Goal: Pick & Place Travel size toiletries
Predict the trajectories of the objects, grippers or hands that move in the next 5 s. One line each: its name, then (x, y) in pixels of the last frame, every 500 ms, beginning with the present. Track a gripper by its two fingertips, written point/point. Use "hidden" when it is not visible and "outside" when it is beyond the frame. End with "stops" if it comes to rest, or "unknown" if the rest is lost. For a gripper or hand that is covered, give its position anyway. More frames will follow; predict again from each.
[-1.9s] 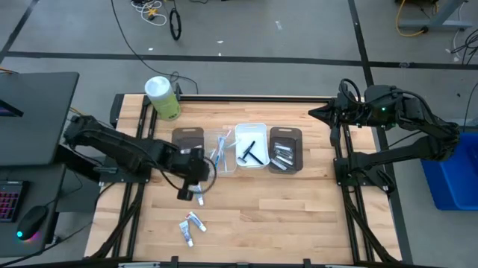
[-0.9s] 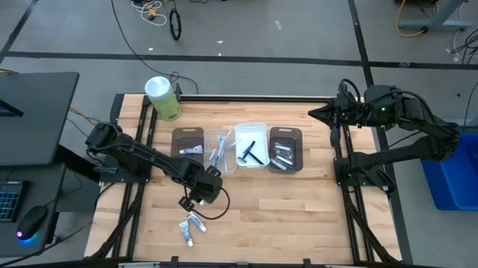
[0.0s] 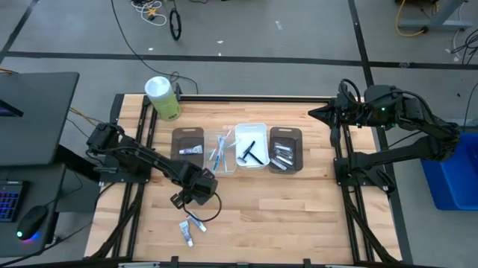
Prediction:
robot's left gripper: (201, 191)/(193, 198) (204, 193)/(195, 199) (206, 194)/(197, 201) (204, 196)/(199, 199) (205, 197)/(202, 199) (212, 192)/(209, 195) (211, 175)/(209, 178) (204, 151)/(204, 155) (197, 141)/(197, 145) (186, 146)/(187, 150) (190, 143)/(192, 147)

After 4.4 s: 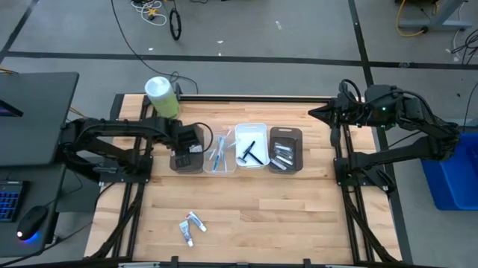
robot's left gripper: (187, 146)/(187, 149) (190, 143)/(191, 147) (190, 143)/(193, 152) (197, 157)/(197, 163) (199, 172)/(199, 175) (202, 197)/(202, 198) (201, 217)/(199, 219) (201, 219)/(197, 225) (203, 216)/(196, 227) (202, 218)/(195, 227) (202, 220)/(196, 229)

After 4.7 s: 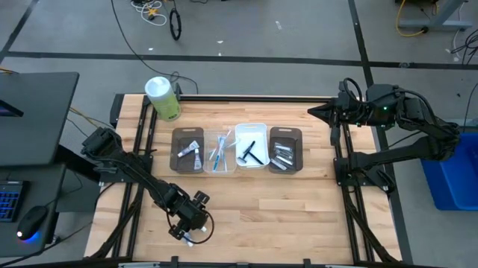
robot's left gripper: (201, 218)/(195, 227) (202, 222)/(195, 231) (200, 224)/(196, 231) (199, 225)/(195, 230) (205, 219)/(201, 224) (201, 204)/(197, 208) (200, 191)/(197, 195) (192, 170)/(189, 175) (191, 149)/(189, 155) (191, 140)/(190, 146) (188, 148)/(188, 153)

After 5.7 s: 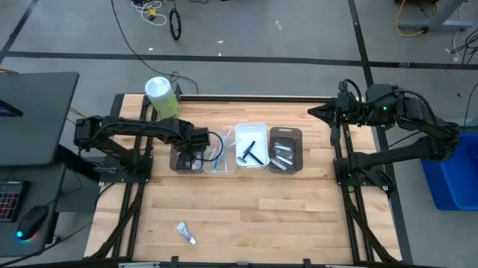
robot's left gripper: (190, 147)/(190, 155) (192, 152)/(192, 160) (195, 165)/(194, 172) (196, 200)/(193, 207) (195, 218)/(190, 226) (196, 227)/(188, 240) (196, 235)/(187, 247) (195, 234)/(186, 246) (190, 231)/(182, 242) (189, 231)/(183, 240) (188, 233)/(184, 238)

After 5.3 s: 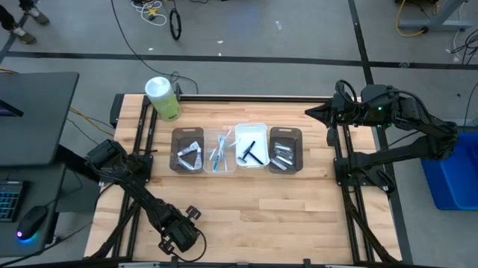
robot's left gripper: (188, 233)/(184, 238) (188, 231)/(184, 236) (193, 225)/(189, 229) (198, 205)/(195, 210) (200, 175)/(199, 180) (189, 150)/(188, 155) (189, 146)/(188, 150) (189, 145)/(189, 150) (190, 145)/(190, 153) (196, 141)/(197, 149) (202, 135)/(203, 142)
robot's right gripper: (305, 112)/(305, 112) (305, 112)/(305, 112) (305, 112)/(305, 112) (305, 112)/(305, 112) (305, 112)/(305, 112) (305, 112)/(305, 111) (305, 112)/(305, 112) (305, 112)/(305, 112) (305, 112)/(305, 112) (309, 113)/(309, 112) (304, 129)/(304, 128)

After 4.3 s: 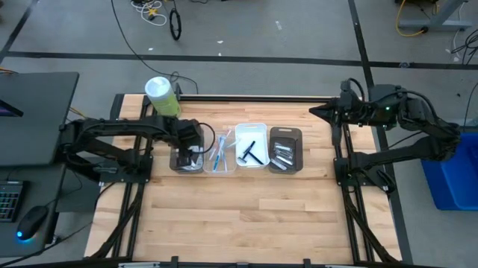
robot's left gripper: (192, 144)/(192, 153) (200, 138)/(201, 145) (204, 132)/(205, 138) (203, 131)/(205, 136) (203, 130)/(205, 135) (202, 126)/(204, 131) (202, 126)/(204, 131) (208, 124)/(210, 128) (220, 134)/(220, 134) (212, 145)/(212, 145) (195, 157)/(195, 157)
robot's right gripper: (308, 111)/(309, 110) (306, 121)/(306, 120) (300, 141)/(300, 140) (298, 155)/(298, 155) (296, 161)/(296, 161) (299, 166)/(299, 166) (300, 161)/(300, 161) stops

